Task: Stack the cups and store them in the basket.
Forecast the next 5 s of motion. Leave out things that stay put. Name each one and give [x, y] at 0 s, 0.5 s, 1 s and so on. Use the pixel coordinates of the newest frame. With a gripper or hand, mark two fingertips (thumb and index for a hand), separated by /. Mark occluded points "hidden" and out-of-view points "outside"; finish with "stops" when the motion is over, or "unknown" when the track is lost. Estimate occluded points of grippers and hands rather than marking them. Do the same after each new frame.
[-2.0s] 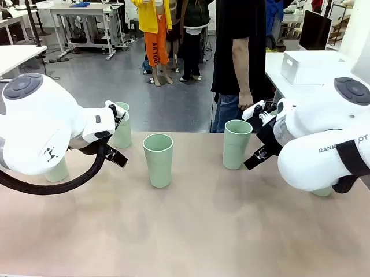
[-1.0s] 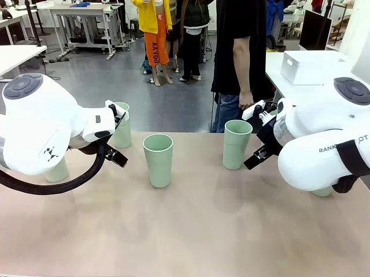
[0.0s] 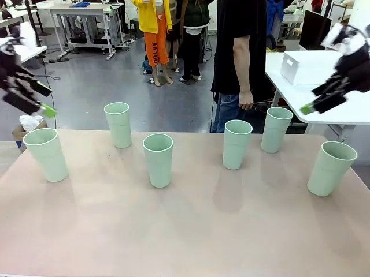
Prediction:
hand on the left: [253, 106]/[250, 109] [253, 105]/[251, 109] [253, 105]/[251, 109] [253, 105]/[251, 109] [254, 105]/[251, 109] [254, 105]/[251, 108] [252, 103]/[249, 107] [250, 102]/[247, 106] [226, 108]/[224, 111] [198, 116]/[194, 119] [171, 124]/[167, 126]
robot's left gripper: [57, 115]/[53, 95] [14, 119]/[20, 101] outside/[5, 108] outside outside outside stops
robot's right gripper: [310, 96]/[297, 112] [340, 95]/[336, 112] [355, 103]/[352, 116] [355, 96]/[354, 106] stops

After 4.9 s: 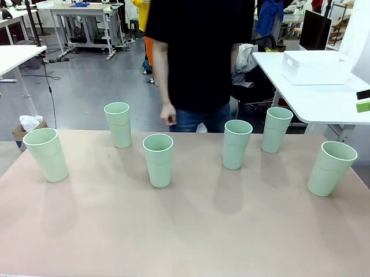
hand on the left: [175, 122]/[171, 125] [159, 128]/[154, 130] [154, 128]/[150, 130] [154, 129]/[149, 131] [156, 129]/[151, 131] [158, 129]/[153, 131] stops
hand on the right: outside [220, 118]/[223, 121] [219, 121]/[221, 124] [221, 122]/[223, 124] [221, 123]/[223, 126] [221, 125]/[223, 127] stops
robot's left gripper: outside outside outside outside outside outside outside/[8, 87] outside/[5, 100] outside/[6, 101] outside/[17, 113] [0, 137]/[23, 119]
robot's right gripper: [356, 97]/[356, 107] [356, 97]/[356, 107] [356, 97]/[356, 107] [356, 97]/[356, 107] [356, 97]/[356, 107] [356, 92]/[356, 101] [355, 87]/[364, 92] [365, 105]/outside [366, 103]/outside [359, 115]/outside [348, 137]/[368, 151]

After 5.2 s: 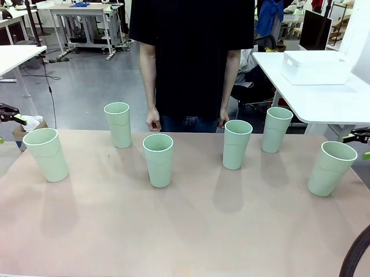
robot's left gripper: [3, 140]/[25, 123] [6, 146]/[29, 129] [16, 151]/[39, 134] [18, 151]/[40, 134] [24, 154]/[46, 138] [25, 155]/[47, 138] [25, 156]/[47, 139] [29, 158]/[51, 141] [31, 159]/[54, 142] [33, 161]/[56, 145] [35, 164]/[58, 148]
robot's right gripper: [344, 141]/[364, 155] [340, 149]/[361, 162] [336, 152]/[356, 165] [334, 153]/[354, 167] [328, 156]/[348, 170] [325, 160]/[344, 175] [325, 159]/[345, 175] [325, 159]/[346, 174] [325, 160]/[345, 175] [322, 162]/[343, 177] [321, 165]/[342, 180]

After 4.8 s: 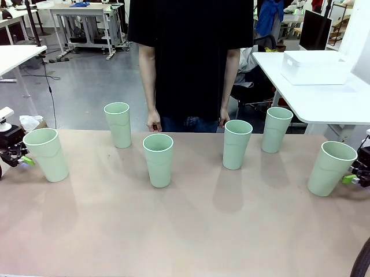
light green plastic cup: [48, 155] [48, 155] [50, 154] [51, 154] [52, 154] [52, 154] [52, 155] [52, 155] [51, 154] [50, 149] [54, 136]
light green plastic cup: [331, 168] [331, 168] [331, 169] [331, 170] [331, 171] [330, 171] [330, 171] [330, 172] [331, 172] [329, 168] [317, 151]
robot's left gripper: [34, 163]/[57, 146] [39, 166]/[61, 149] [43, 165]/[65, 148] [46, 167]/[67, 149] [48, 167]/[69, 149] [47, 166]/[68, 147] [45, 165]/[67, 146] [49, 164]/[67, 148] [56, 159]/[64, 151] [48, 163]/[67, 146] [52, 144]/[70, 127]
robot's right gripper: [321, 164]/[343, 179] [319, 166]/[341, 182] [317, 169]/[339, 185] [316, 170]/[337, 187] [315, 170]/[336, 186] [314, 166]/[335, 184] [314, 164]/[335, 182] [315, 167]/[329, 179] [316, 169]/[326, 177] [315, 166]/[334, 182] [303, 141]/[315, 158]

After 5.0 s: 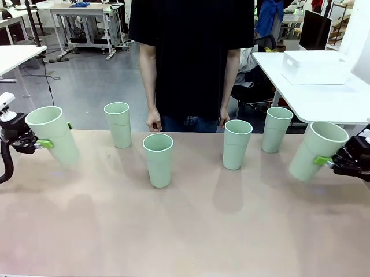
light green plastic cup: [54, 136] [71, 128] [82, 128] [85, 130] [89, 133] [93, 136] stops
light green plastic cup: [317, 151] [300, 142] [287, 145] [278, 151] [275, 145] [273, 141] stops
hand on the left: [161, 129]/[156, 131] [161, 129]/[156, 131] [161, 129]/[156, 131] [161, 129]/[156, 131] [161, 129]/[156, 131] [161, 129]/[156, 131] [161, 129]/[156, 131] [161, 129]/[156, 131] [160, 129]/[155, 132] [160, 123]/[154, 124] [157, 96]/[145, 96]
hand on the right: [220, 126]/[223, 128] [220, 126]/[223, 128] [220, 126]/[223, 128] [220, 126]/[223, 128] [220, 125]/[223, 128] [220, 125]/[223, 128] [219, 125]/[222, 128] [219, 125]/[222, 128] [219, 125]/[222, 128] [223, 123]/[227, 125] [245, 110]/[256, 111]
robot's left gripper: [52, 144]/[70, 127] [75, 133]/[89, 113] [88, 140]/[100, 119] [88, 139]/[100, 118] [88, 139]/[100, 118] [98, 145]/[109, 126] stops
robot's right gripper: [303, 141]/[315, 158] [286, 125]/[292, 142] [274, 138]/[280, 156] [264, 142]/[270, 161] [260, 134]/[266, 152] [259, 132]/[264, 150] stops

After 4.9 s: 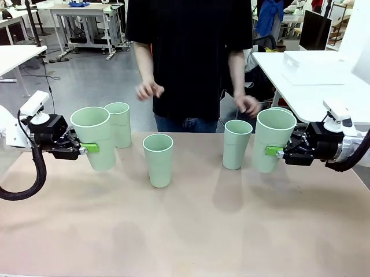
light green plastic cup: [119, 125] [117, 118] [107, 89] [81, 34] [84, 73] [88, 106] [90, 119] stops
light green plastic cup: [158, 160] [158, 160] [158, 160] [158, 160] [158, 160] [158, 160] [158, 160] [158, 160] [158, 160] [150, 103] [102, 45]
light green plastic cup: [236, 144] [236, 144] [236, 144] [236, 144] [236, 144] [236, 144] [236, 144] [236, 144] [236, 144] [244, 93] [273, 47]
light green plastic cup: [276, 130] [279, 118] [286, 86] [294, 38] [280, 77] [277, 106] [276, 120] stops
hand on the left: [161, 95]/[151, 95] [142, 98]/[123, 99] [122, 76]/[92, 76] [103, 20]/[61, 16] [105, 59]/[55, 50] [109, 94]/[60, 87] [129, 100]/[95, 100] [158, 97]/[139, 100] [176, 136]/[148, 141] [167, 86]/[131, 81] [125, 27]/[78, 20]
hand on the right: [242, 111]/[250, 112] [257, 104]/[277, 106] [273, 74]/[304, 75] [276, 18]/[314, 11] [260, 58]/[306, 42] [258, 88]/[300, 84] [247, 92]/[276, 94] [232, 88]/[247, 92] [225, 125]/[253, 129] [230, 80]/[264, 80] [254, 33]/[299, 28]

